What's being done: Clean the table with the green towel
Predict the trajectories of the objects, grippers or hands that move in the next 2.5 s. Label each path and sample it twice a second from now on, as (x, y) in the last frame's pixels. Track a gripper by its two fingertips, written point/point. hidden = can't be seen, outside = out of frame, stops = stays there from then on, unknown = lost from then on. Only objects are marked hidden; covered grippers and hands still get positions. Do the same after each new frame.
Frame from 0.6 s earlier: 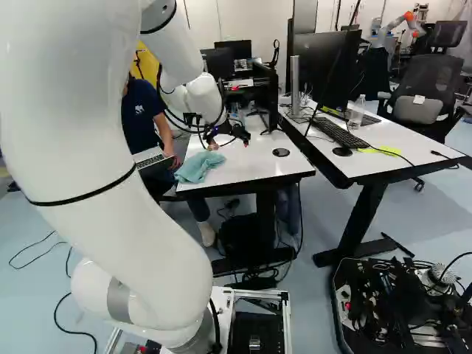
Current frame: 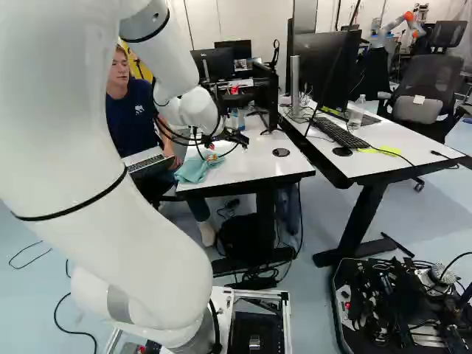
black robot gripper: (247, 144)/(213, 141) (246, 148)/(210, 145) (244, 154)/(206, 149) (241, 158)/(203, 154) (240, 162)/(200, 157) (239, 163)/(199, 159)

